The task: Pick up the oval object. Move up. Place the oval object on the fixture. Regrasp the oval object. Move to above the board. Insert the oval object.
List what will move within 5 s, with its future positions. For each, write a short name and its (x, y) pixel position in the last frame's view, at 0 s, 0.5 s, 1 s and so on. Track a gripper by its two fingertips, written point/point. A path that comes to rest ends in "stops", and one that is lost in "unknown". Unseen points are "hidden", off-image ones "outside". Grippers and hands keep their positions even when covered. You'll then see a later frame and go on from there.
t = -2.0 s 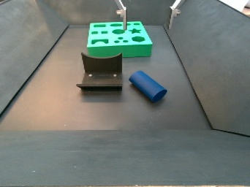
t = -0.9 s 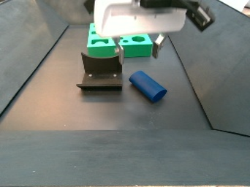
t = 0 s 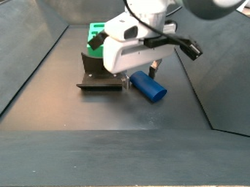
blue oval peg: (148, 86) (148, 87) (149, 85) (149, 83) (151, 72) (152, 58) (154, 37) (151, 18) (128, 11) (110, 10) (101, 18)
gripper: (128, 87)/(149, 79) (135, 87)/(144, 83) (135, 85)/(144, 81) (136, 84)/(144, 80) (136, 72)/(145, 68) (137, 59)/(146, 55) (138, 38)/(149, 35) (132, 20)/(145, 18) (116, 11)/(131, 12) (102, 11)/(118, 13) (94, 19)/(110, 21)

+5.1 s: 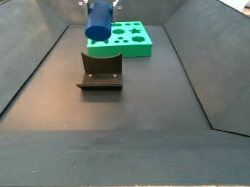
blue oval peg: (99, 21) (100, 21) (101, 25) (102, 41) (102, 59) (101, 67) stops
gripper: (92, 19)/(108, 20) (92, 18)/(108, 19) (93, 16)/(108, 17) (95, 34)/(109, 33) (95, 56)/(108, 55) (95, 60)/(107, 59) (85, 53)/(113, 53) (81, 33)/(112, 32) (80, 11)/(112, 9) (82, 6)/(114, 3) (82, 8)/(114, 4)

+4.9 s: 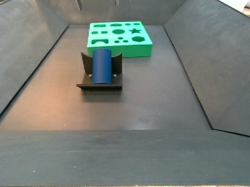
blue oval peg: (102, 66) (102, 66) (102, 66) (102, 66) (102, 66) (102, 66) (102, 66) (102, 66) (103, 55) (103, 41) (104, 21)
gripper: (82, 8)/(114, 4) (81, 9)/(115, 5) (81, 7)/(116, 5) (81, 5)/(116, 3) (82, 9)/(117, 7) (87, 36)/(119, 33) (89, 55)/(118, 53) (89, 63)/(117, 61) (96, 62)/(109, 61) (97, 41)/(111, 41) (97, 17)/(112, 17)

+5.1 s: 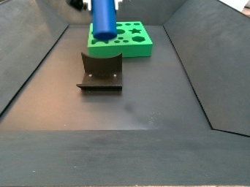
blue oval peg: (104, 16) (105, 3) hidden hidden hidden hidden hidden (119, 0) (118, 0) (116, 2) (115, 5)
gripper: (97, 10)/(112, 10) outside outside outside outside outside outside outside outside outside outside

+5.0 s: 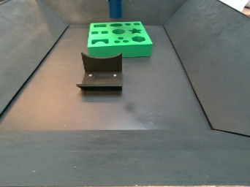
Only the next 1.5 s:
blue oval peg: (115, 5) (116, 9) (116, 13) (114, 20)
gripper: outside (111, 5)/(120, 4) (111, 9)/(119, 8) (108, 15)/(117, 15)

